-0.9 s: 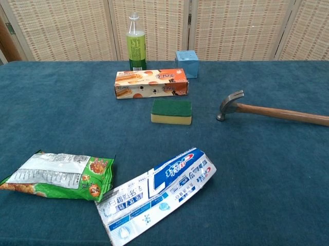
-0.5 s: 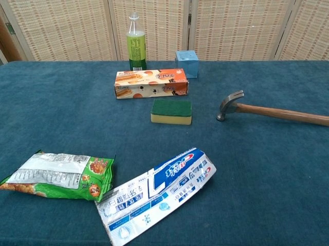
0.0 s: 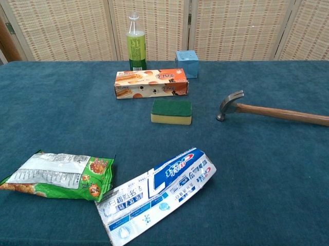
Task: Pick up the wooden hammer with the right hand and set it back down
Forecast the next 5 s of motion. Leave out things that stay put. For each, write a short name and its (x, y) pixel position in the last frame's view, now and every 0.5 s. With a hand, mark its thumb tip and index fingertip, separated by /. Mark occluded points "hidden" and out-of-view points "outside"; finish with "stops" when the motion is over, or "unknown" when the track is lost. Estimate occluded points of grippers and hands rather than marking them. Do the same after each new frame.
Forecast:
claw hammer with wooden handle: (271, 111) (271, 111) (271, 111) (271, 111) (271, 111) (271, 111) (272, 111) (274, 106) (278, 97) (276, 89) (251, 83)
right robot hand: outside (270, 106)/(256, 86) (258, 113)/(246, 96) (250, 117)/(240, 107) (250, 117)/(243, 110) (248, 115)/(243, 115) (249, 113)/(245, 116) (252, 109)/(248, 112) (258, 101)/(254, 104) (257, 93)/(253, 97) (234, 88)/(229, 93)

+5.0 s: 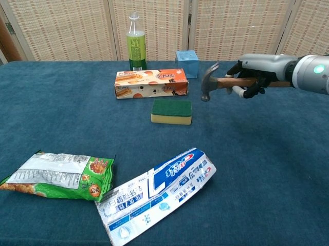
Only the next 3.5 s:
claw hammer with wooden handle: (251, 83) (232, 83) (223, 93) (223, 85) (221, 91) (244, 85) (252, 98) (253, 109)
right robot hand: (234, 88)/(229, 93) (212, 89)/(208, 93) (204, 98)/(200, 103) (204, 90)/(200, 94) (202, 95)/(199, 99) (225, 89)/(221, 94) (244, 91)/(236, 77) (254, 94)/(243, 65)

